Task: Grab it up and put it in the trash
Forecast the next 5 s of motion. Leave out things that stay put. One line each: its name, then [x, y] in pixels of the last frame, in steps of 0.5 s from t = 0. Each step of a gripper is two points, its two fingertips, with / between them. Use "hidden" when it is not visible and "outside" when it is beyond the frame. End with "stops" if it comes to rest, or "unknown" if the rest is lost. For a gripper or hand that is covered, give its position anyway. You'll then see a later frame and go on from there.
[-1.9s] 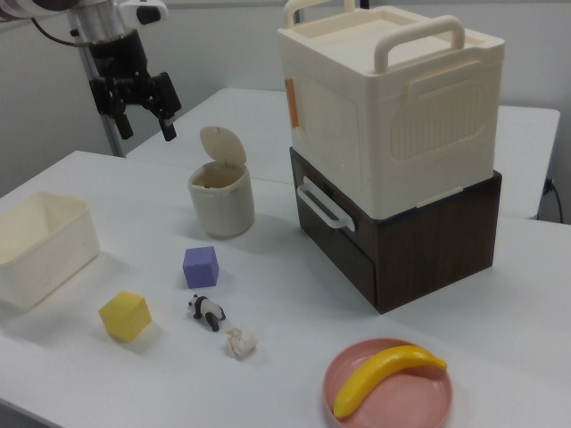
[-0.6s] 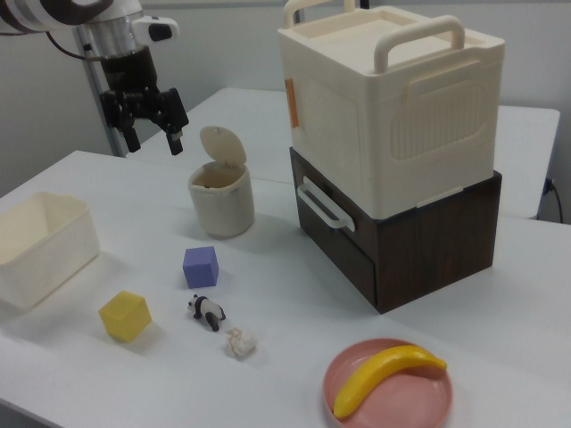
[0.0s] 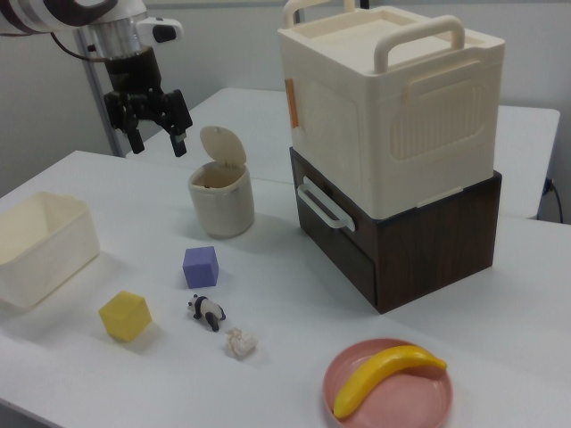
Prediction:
gripper: [181, 155]/[143, 152] [185, 157]/[147, 154] [185, 159]/[147, 156] [184, 159]/[146, 157] [186, 190]/[148, 188] [191, 247]/[154, 243] [239, 261]/[202, 264] [239, 297]/[201, 306] [241, 315]/[202, 323] [265, 325]/[226, 335] [267, 328]/[228, 337]

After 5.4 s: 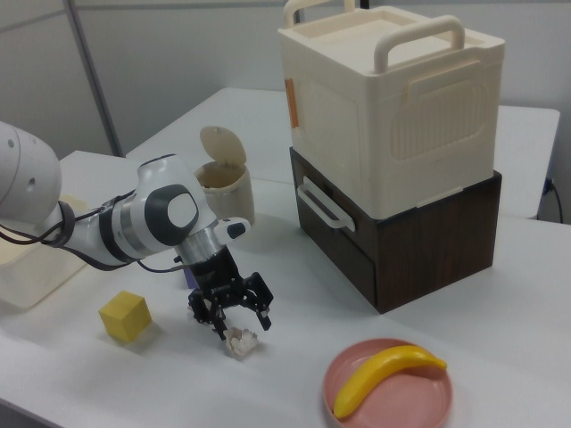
crumpled white paper ball: [241, 342] [241, 342] [235, 342] [233, 336] [232, 325] [232, 314] [223, 234] [218, 171] [221, 160] [216, 154] [207, 149]
gripper: [268, 328]/[228, 337] [262, 328]/[226, 335] [258, 339]/[230, 341] [250, 344]/[242, 345] [248, 344]/[244, 345] [249, 319]/[245, 320] [228, 213]/[224, 213] [231, 170]/[228, 169] [231, 160]/[227, 159] [228, 150]/[225, 149] [213, 143]/[210, 143]

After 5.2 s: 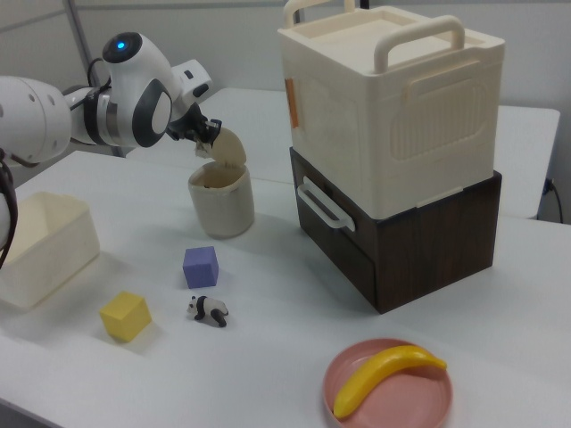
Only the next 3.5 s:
gripper: [209, 144]/[206, 144] [213, 140]/[197, 139] [233, 134]/[197, 135] [258, 94]/[221, 95] [278, 150]/[242, 148] [225, 176]/[187, 174] [162, 163]/[123, 161] [157, 161]/[117, 159]

